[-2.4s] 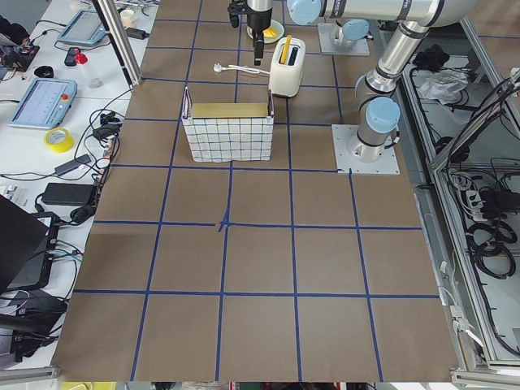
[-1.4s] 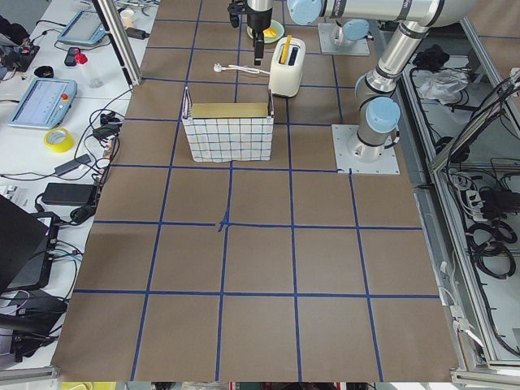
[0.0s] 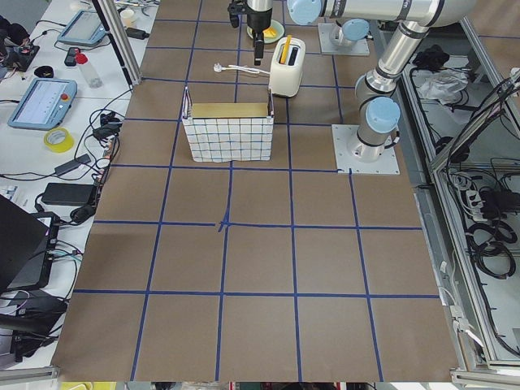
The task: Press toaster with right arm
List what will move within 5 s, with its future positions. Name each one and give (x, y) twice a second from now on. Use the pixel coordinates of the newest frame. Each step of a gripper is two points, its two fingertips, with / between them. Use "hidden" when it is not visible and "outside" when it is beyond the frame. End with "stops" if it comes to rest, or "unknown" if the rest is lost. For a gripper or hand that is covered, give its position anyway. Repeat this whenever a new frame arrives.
right gripper: outside outside outside (294, 27)/(296, 27) (295, 29)/(297, 29) (295, 30)/(297, 30) (294, 33)/(296, 33) (292, 36)/(295, 36) (291, 38)/(294, 38) (291, 40)/(294, 40) (290, 42)/(293, 42)

